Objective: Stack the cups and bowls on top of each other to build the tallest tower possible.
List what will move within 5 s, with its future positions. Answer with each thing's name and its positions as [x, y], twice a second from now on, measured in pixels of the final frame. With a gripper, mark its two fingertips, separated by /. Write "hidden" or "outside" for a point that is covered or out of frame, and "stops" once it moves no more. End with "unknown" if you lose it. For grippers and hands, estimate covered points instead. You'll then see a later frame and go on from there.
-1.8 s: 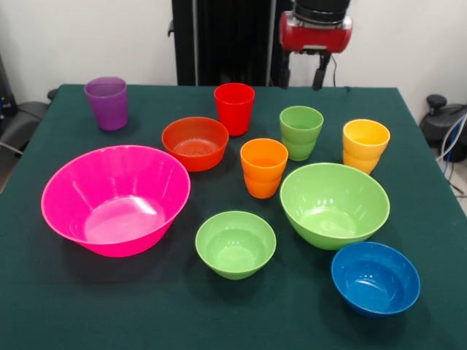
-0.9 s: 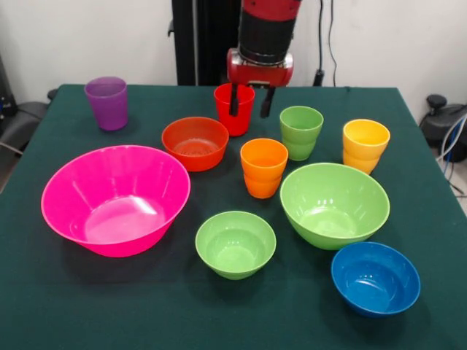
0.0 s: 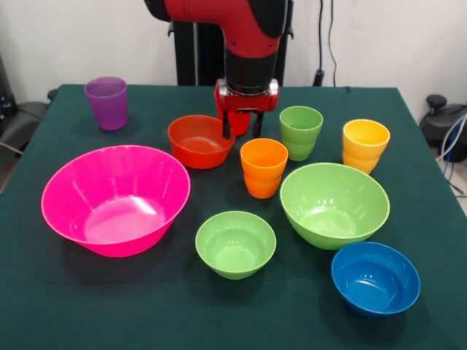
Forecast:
translucent red-orange bowl: [201, 141] [200, 146] [198, 147] [197, 149] stops
gripper: [255, 136]/[233, 137] [241, 147]/[219, 147] [237, 151]/[216, 151] [237, 155]/[216, 155] [236, 152]/[213, 151] [229, 144]/[220, 143] [218, 143]/[218, 143] [218, 145]/[213, 144] [228, 149]/[204, 145] [228, 151]/[204, 147] [229, 155]/[205, 151]

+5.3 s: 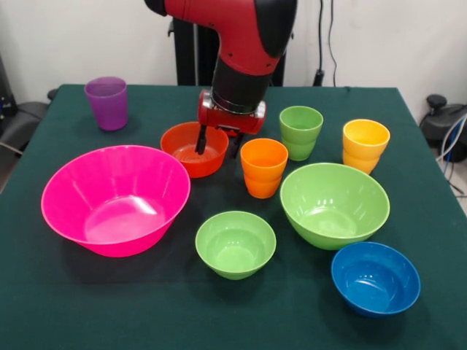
translucent red-orange bowl: [194, 149] [194, 149] [194, 149] [194, 149] [194, 149] [194, 149] [182, 152] [183, 155] [185, 152] [189, 137] [191, 111]
gripper: [229, 157]/[206, 153] [230, 158]/[207, 154] [229, 160]/[207, 156] [229, 160]/[207, 156] [229, 160]/[207, 156] [229, 160]/[207, 156] [218, 158]/[218, 158] [218, 158]/[218, 158] [218, 154]/[218, 154] [226, 131]/[226, 131] [230, 101]/[230, 101]

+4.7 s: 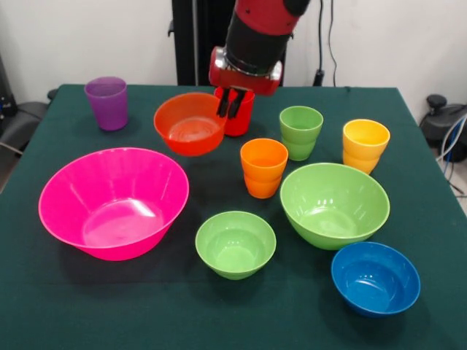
translucent red-orange bowl: [190, 124] [191, 102] [183, 102] [163, 125] [154, 154] [170, 179] [187, 199] [196, 225] [228, 233] [252, 221] [245, 209]
gripper: [229, 117]/[229, 117] [231, 89]/[231, 89] [230, 90]/[230, 90] [206, 119]/[206, 119] [199, 149]/[199, 149] [222, 170]/[222, 170] [240, 189]/[240, 189] [251, 213]/[251, 213] [280, 224]/[280, 224] [304, 218]/[304, 218] [296, 205]/[296, 205]

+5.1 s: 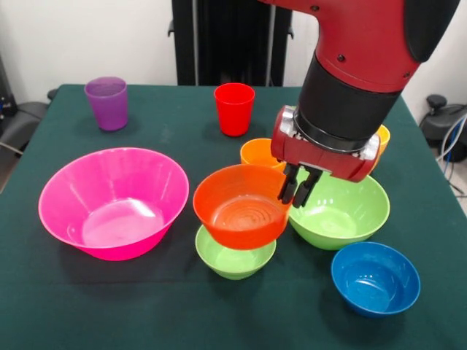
translucent red-orange bowl: [243, 206] [239, 203] [236, 204] [239, 205] [241, 206] [239, 210] [238, 220] [235, 224] [230, 223] [224, 221] [222, 220]
gripper: [295, 204]/[295, 204] [291, 200]/[291, 200] [287, 202]/[287, 202] [289, 204]/[289, 204] [292, 204]/[292, 204] [290, 208]/[290, 208] [285, 219]/[285, 219] [282, 224]/[282, 224] [275, 223]/[275, 223] [268, 221]/[268, 221] [267, 221]/[267, 221]

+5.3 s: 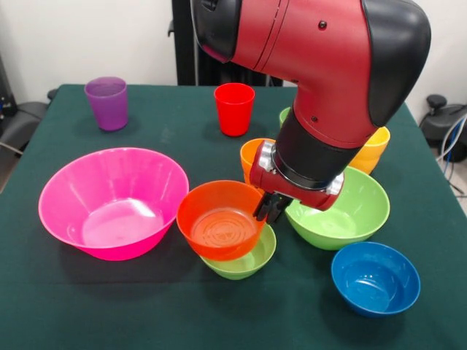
translucent red-orange bowl: [222, 220] [222, 221] [221, 227] [220, 231] stops
small green bowl: [236, 245] [236, 245] [236, 245] [236, 245] [234, 244] [225, 244] stops
gripper: [267, 221]/[267, 221] [267, 221]/[267, 221] [267, 228]/[267, 228] [267, 233]/[267, 233] stops

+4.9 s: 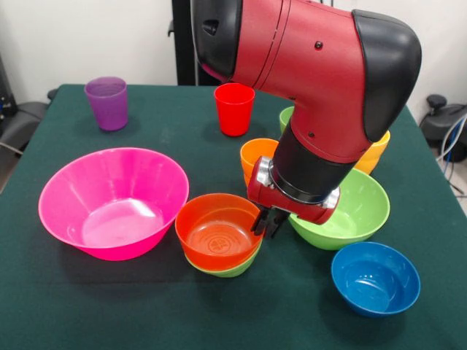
gripper: [265, 235]/[265, 235] [265, 235]/[265, 235] [265, 235]/[265, 235] [265, 235]/[265, 235] [268, 231]/[268, 231] [271, 225]/[271, 225] [271, 225]/[271, 225] [273, 227]/[273, 227] [272, 227]/[272, 227] [273, 227]/[273, 227] [279, 228]/[279, 228]

